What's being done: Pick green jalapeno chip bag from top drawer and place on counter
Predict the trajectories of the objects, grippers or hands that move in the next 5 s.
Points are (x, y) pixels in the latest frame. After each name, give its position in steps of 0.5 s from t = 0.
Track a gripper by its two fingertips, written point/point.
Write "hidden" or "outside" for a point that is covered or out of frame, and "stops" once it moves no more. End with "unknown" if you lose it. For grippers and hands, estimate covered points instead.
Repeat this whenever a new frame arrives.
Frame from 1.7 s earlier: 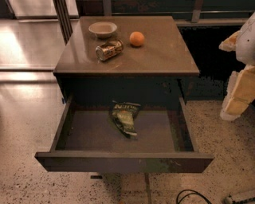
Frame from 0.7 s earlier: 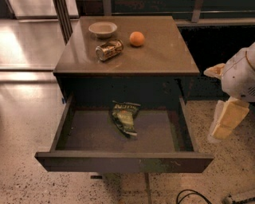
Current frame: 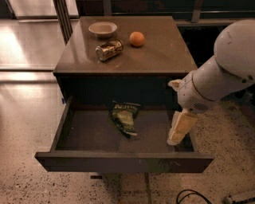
robot gripper: (171, 143)/(169, 84) (169, 142)/(166, 85) (158, 135)/(154, 83) (147, 130)/(142, 83) (143, 128)/(137, 84) (141, 130)/(135, 86) (135, 131)/(129, 90) (128, 134)/(121, 93) (127, 138)/(118, 100) (126, 145)/(117, 107) (126, 147)/(118, 109)

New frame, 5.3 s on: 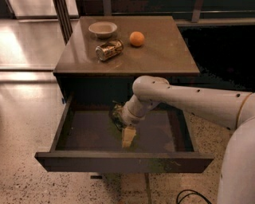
green jalapeno chip bag: (126, 117) (124, 119) (123, 120) (121, 122) (120, 122) (117, 109) (114, 91) (119, 82) (123, 66) (124, 46) (122, 37)
robot gripper: (125, 147)/(118, 110) (122, 143)/(117, 114) (119, 138)/(116, 118) (118, 136)/(118, 124) (118, 135)/(118, 125) (118, 119)/(116, 111) (115, 97)/(113, 88) (121, 81)/(117, 73) (125, 63)/(121, 55) (126, 43)/(122, 34) (123, 33)/(119, 25)

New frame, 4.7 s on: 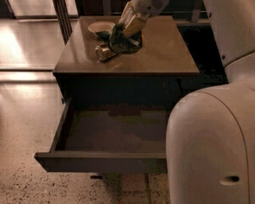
green jalapeno chip bag: (123, 39) (121, 36) (121, 34) (124, 36) (133, 41) (137, 51) (139, 55) (140, 57) (139, 61) (139, 66) (137, 68)
robot gripper: (124, 36)/(120, 27) (123, 32)/(119, 24) (123, 31)/(119, 23) (126, 33)/(123, 25) (134, 38)/(131, 31) (139, 48)/(136, 40) (141, 52)/(138, 45) (141, 54)/(139, 47) (143, 58)/(141, 43) (145, 63)/(143, 36) (144, 65)/(142, 34)

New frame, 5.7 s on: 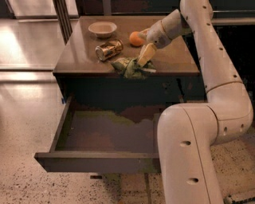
green jalapeno chip bag: (133, 68) (131, 67) (129, 65) (128, 62) (128, 55) (129, 54) (129, 53) (128, 55) (127, 64) (128, 64) (128, 68)
gold soda can: (110, 50) (110, 50) (110, 50) (109, 49) (106, 45) stops
robot gripper: (139, 65)/(138, 35) (137, 67)/(136, 37) (135, 66)/(132, 42) (133, 62)/(129, 48) (131, 57)/(129, 49) (132, 57)/(130, 49) (132, 57)/(130, 49) (132, 58)/(130, 48) (135, 67)/(135, 37) (137, 67)/(136, 37) (142, 65)/(142, 32)

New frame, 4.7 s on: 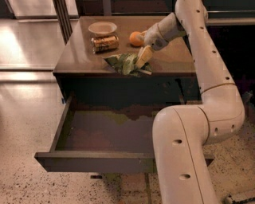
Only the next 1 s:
green jalapeno chip bag: (128, 65) (128, 79) (128, 112)
robot gripper: (137, 67)/(136, 37) (144, 64)/(144, 30) (149, 59)/(151, 23)

